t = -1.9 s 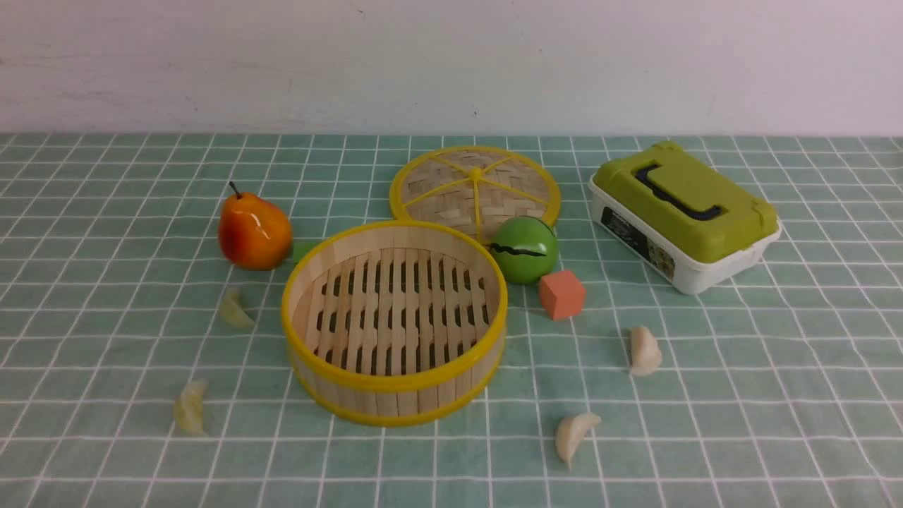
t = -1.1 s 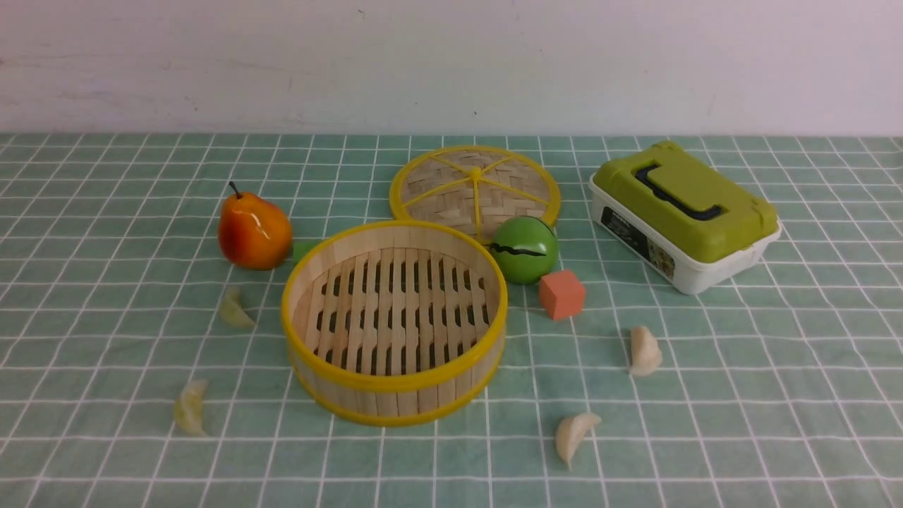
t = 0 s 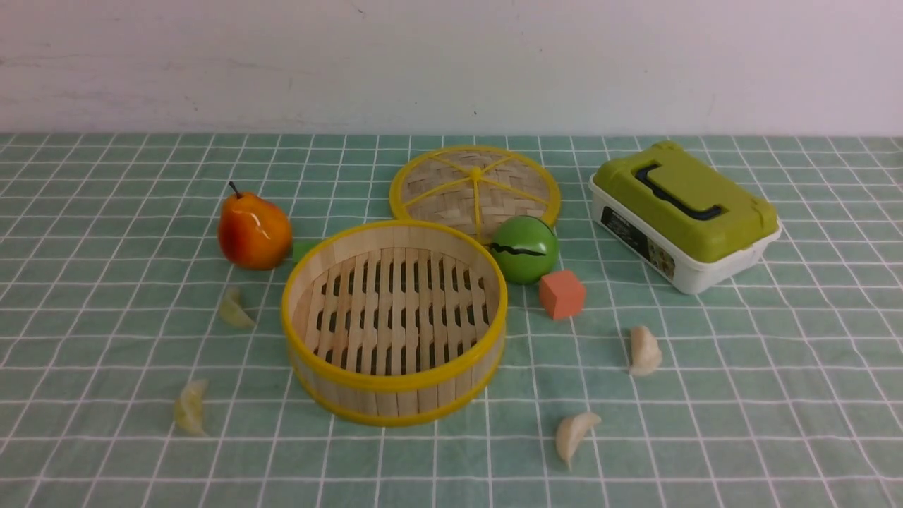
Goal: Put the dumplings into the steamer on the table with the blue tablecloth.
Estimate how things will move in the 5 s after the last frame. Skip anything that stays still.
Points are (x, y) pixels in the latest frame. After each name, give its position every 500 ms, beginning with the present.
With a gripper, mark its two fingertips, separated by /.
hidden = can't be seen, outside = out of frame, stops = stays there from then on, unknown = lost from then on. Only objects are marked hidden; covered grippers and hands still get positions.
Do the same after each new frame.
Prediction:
pale green dumpling: (190, 408) (190, 408) (191, 407) (192, 405) (197, 397) (250, 305) hidden (365, 289) stops
pale green dumpling: (234, 309) (234, 309) (234, 309) (234, 309) (234, 309) hidden (234, 309) (234, 309) (234, 309) (240, 309) (324, 302)
robot's left gripper: outside outside (154, 385)/(157, 384) (157, 403)/(201, 393) (176, 425)/(196, 421) (213, 371)/(233, 365) (361, 276)/(377, 270) (355, 294)/(397, 277) (227, 247)/(280, 234) (229, 316)/(269, 301) (231, 251)/(253, 244)
robot's right gripper: outside outside (883, 503)/(885, 503) (812, 505)/(814, 504) (809, 504)/(811, 503) (808, 499)/(811, 498) (805, 492)/(808, 491) stops

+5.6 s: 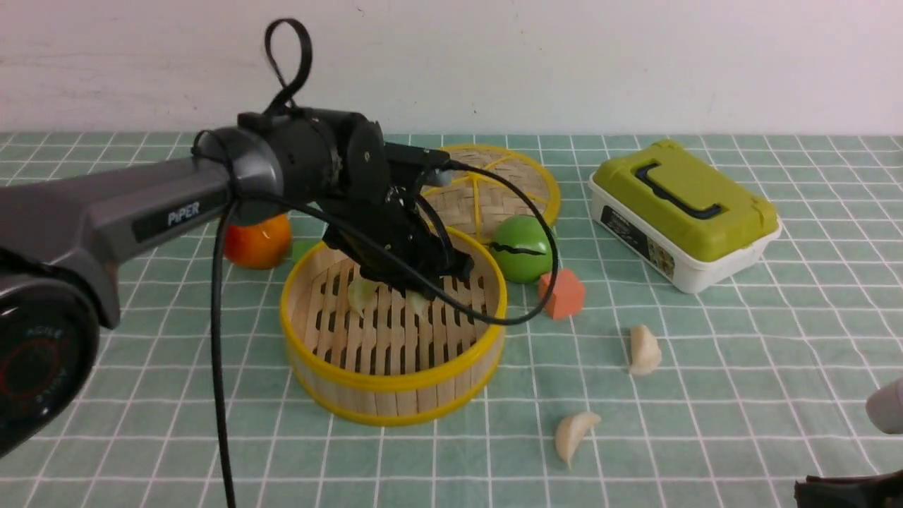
white dumpling: (643, 350) (643, 350) (643, 350) (643, 350) (633, 334) (553, 272) (399, 329) (383, 339) (377, 343) stops
robot's left gripper: (426, 286)/(445, 290) (410, 263)/(450, 268) (297, 125)/(297, 125) (26, 424)/(26, 424) (1, 504)/(1, 504) (11, 479)/(11, 479) (12, 477)/(12, 477) (12, 477)/(12, 477) (15, 492)/(16, 492) (20, 471)/(21, 471) (15, 469)/(19, 469)
robot's right gripper: (801, 500)/(810, 498) outside (710, 403)/(749, 398) (634, 339)/(671, 336) (624, 355)/(647, 353) (510, 227)/(535, 225) (383, 336)/(408, 327) (359, 337)/(391, 326) (426, 244)/(467, 230) (559, 397)/(605, 397) (555, 431)/(589, 432)

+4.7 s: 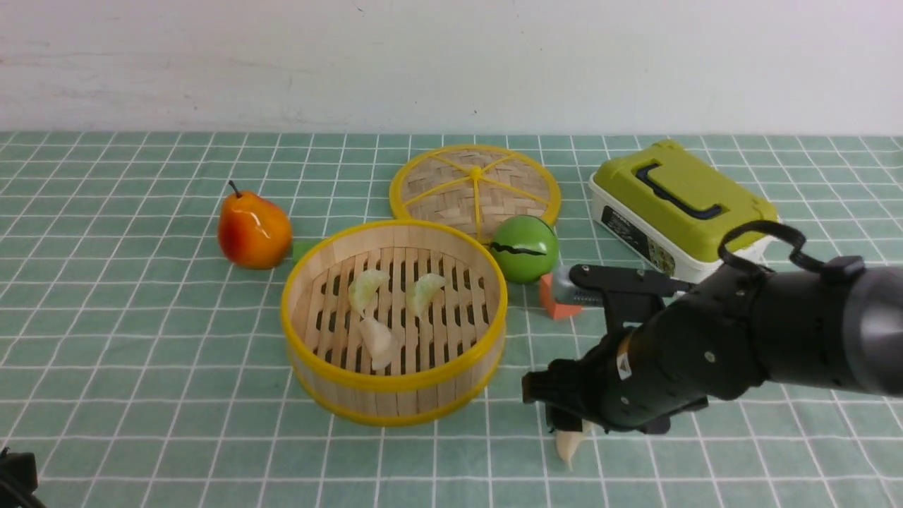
white dumpling: (574, 435) (587, 445) (504, 389) (413, 333) (419, 345) (430, 328) stops
robot's right gripper: (547, 414)/(598, 415) (563, 435)/(584, 432) (499, 292)/(520, 288) (393, 335)/(411, 334) (397, 339)/(429, 333) (411, 329)/(435, 323) (407, 220)/(447, 212) outside outside (856, 473)/(857, 471) outside

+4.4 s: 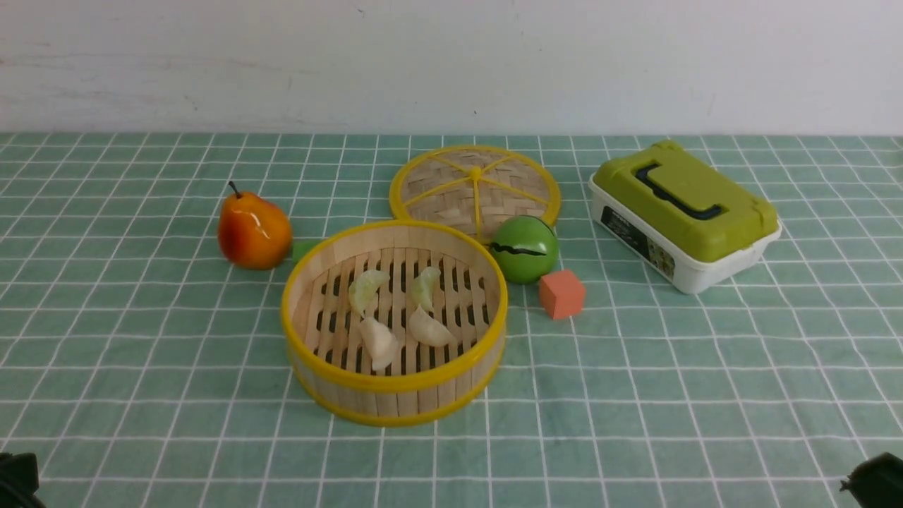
robot's left gripper: (7, 470)/(25, 471) (6, 470)/(25, 471) (4, 471)/(26, 472) (2, 472)/(27, 473) (2, 472)/(27, 474) (0, 472)/(28, 474) outside outside stops
robot's right gripper: (866, 476)/(867, 475) outside outside outside outside outside outside stops

